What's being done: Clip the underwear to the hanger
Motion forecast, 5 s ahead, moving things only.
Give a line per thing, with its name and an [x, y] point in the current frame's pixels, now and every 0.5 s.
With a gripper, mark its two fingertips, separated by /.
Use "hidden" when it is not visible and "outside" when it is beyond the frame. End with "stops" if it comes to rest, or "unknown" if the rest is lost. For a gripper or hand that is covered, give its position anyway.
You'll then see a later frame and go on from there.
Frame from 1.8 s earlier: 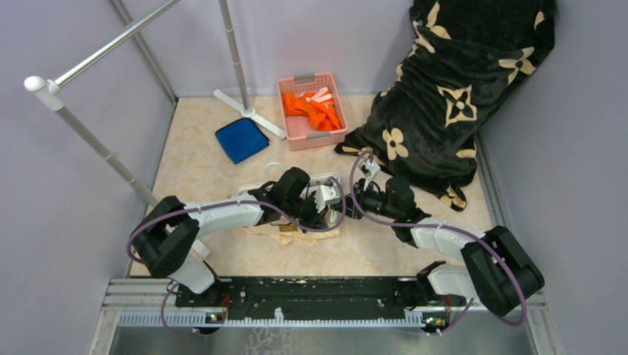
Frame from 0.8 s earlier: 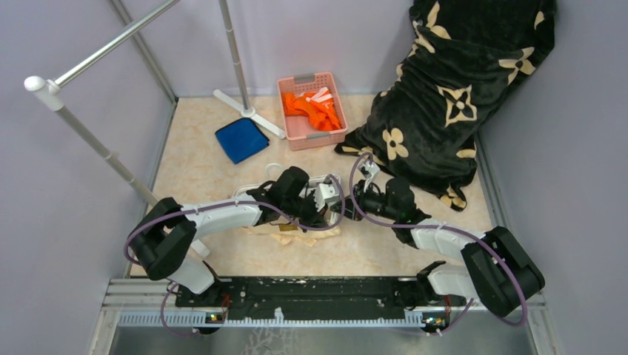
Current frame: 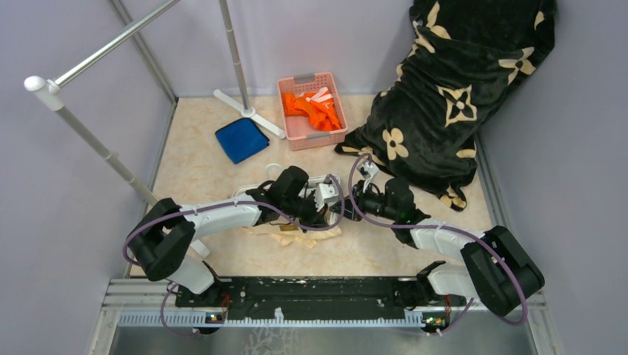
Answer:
white clip hanger: [287, 200] [287, 200] [287, 200] [288, 201] [289, 201] [288, 200] [287, 200] [285, 197] [283, 179] [284, 144] [287, 136]
beige underwear: [292, 226] [292, 226] [292, 226] [293, 226] [294, 227] [294, 228] [294, 228] [293, 227] [293, 219] [297, 199] [296, 190]
robot's left gripper: [329, 228]/[329, 228] [330, 227]/[330, 227] [329, 225]/[329, 225] [330, 224]/[330, 224] [326, 216]/[329, 224] [295, 182]/[307, 196] [253, 167]/[271, 177] [268, 170]/[277, 181] [275, 168]/[275, 168] [266, 126]/[266, 126] [269, 119]/[269, 119]
robot's right gripper: [330, 207]/[331, 206] [329, 207]/[330, 206] [329, 208]/[330, 207] [325, 212]/[333, 204] [331, 204]/[345, 194] [342, 192]/[359, 184] [341, 194]/[358, 185] [336, 197]/[353, 187] [339, 195]/[356, 184] [354, 156]/[375, 133] [348, 155]/[362, 123]

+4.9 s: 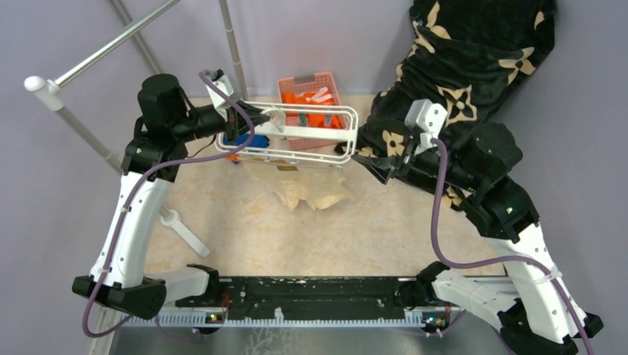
white clip hanger: [286, 132] [288, 152] [286, 152] [283, 153] [281, 152] [265, 128] [227, 69] [195, 45] [211, 71] [228, 91] [242, 98]
beige underwear: [298, 185] [288, 209] [286, 200] [281, 200] [278, 200] [262, 182] [219, 107] [183, 76] [203, 102] [222, 127] [235, 142]
robot's left gripper: [268, 114]/[268, 114] [269, 134]/[269, 134] [268, 132]/[268, 132] [268, 132]/[268, 132] [260, 119]/[270, 139] [211, 117]/[238, 135] [196, 163]/[221, 166] [202, 174]/[226, 175] [195, 169]/[219, 168] [119, 195]/[143, 175] [110, 184]/[140, 161]
robot's right gripper: [350, 152]/[366, 121] [329, 165]/[336, 141] [315, 173]/[320, 155] [319, 174]/[323, 160] [320, 173]/[323, 166] [306, 154]/[310, 149] [261, 100]/[267, 96] [226, 84]/[231, 79] [224, 89]/[229, 84] [269, 128]/[274, 123] [283, 133]/[289, 128]

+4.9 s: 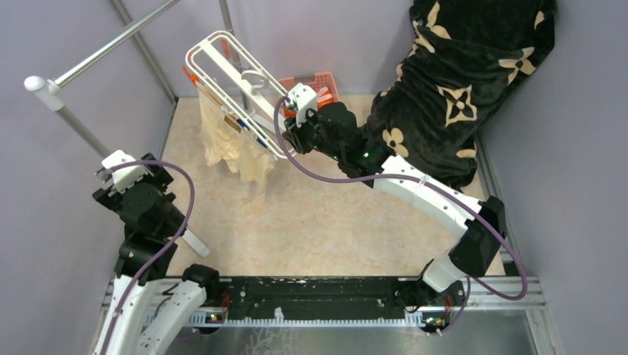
white clip hanger: [241, 94] [244, 107] [242, 94] [241, 81] [225, 73] [187, 74] [186, 62] [184, 60] [182, 62] [181, 64] [188, 69]
beige underwear: [234, 140] [236, 148] [232, 132] [228, 117] [214, 111] [184, 120] [186, 105] [184, 105] [180, 110] [178, 116] [191, 124]
white and silver clothes rack: [153, 110] [153, 110] [172, 113] [192, 116] [206, 118] [212, 119] stops
pink plastic basket: [312, 111] [312, 111] [318, 109] [323, 108] stops
orange garment: [313, 109] [313, 109] [319, 108] [325, 107] stops
robot's left gripper: [113, 186]/[142, 164] [92, 173]/[121, 148] [107, 153]/[128, 139] [169, 141]/[182, 139] [203, 147]/[216, 149] [208, 149]/[221, 152] [209, 151]/[223, 154] [210, 151]/[225, 155] [210, 152]/[226, 156] [192, 157]/[220, 158] [183, 167]/[210, 165]
robot's right gripper: [283, 132]/[289, 127] [284, 142]/[289, 137] [285, 144]/[290, 139] [298, 132]/[303, 128] [264, 96]/[269, 92] [237, 109]/[241, 103] [238, 97]/[242, 92] [229, 91]/[234, 85] [227, 98]/[232, 91] [225, 100]/[236, 85] [259, 107]/[276, 80]

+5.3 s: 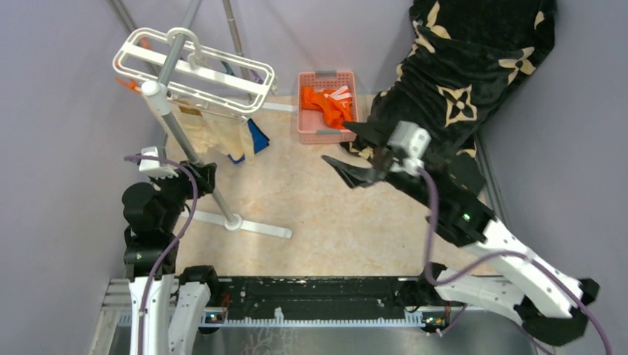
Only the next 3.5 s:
white clip hanger: [193, 72] [179, 59] [167, 45] [169, 50] [171, 51] [170, 52] [176, 53] [169, 53]
beige underwear: [200, 129] [184, 118] [173, 105] [183, 116] [183, 115] [176, 112] [179, 110] [164, 109]
white and silver clothes rack: [212, 119] [198, 110] [184, 100] stops
robot's left gripper: [192, 166]/[213, 163] [182, 156]/[205, 148] [144, 151]/[169, 135] [128, 156]/[158, 138] [168, 174]/[199, 166] [232, 178]/[256, 187] [260, 185]/[283, 191] [250, 181]/[275, 183]
robot's right gripper: [323, 153]/[341, 123] [348, 187]/[368, 171] [339, 193]/[358, 179] [336, 194]/[355, 180] [341, 187]/[363, 175] [359, 179]/[384, 173] [382, 168]/[409, 169] [395, 171]/[425, 172]

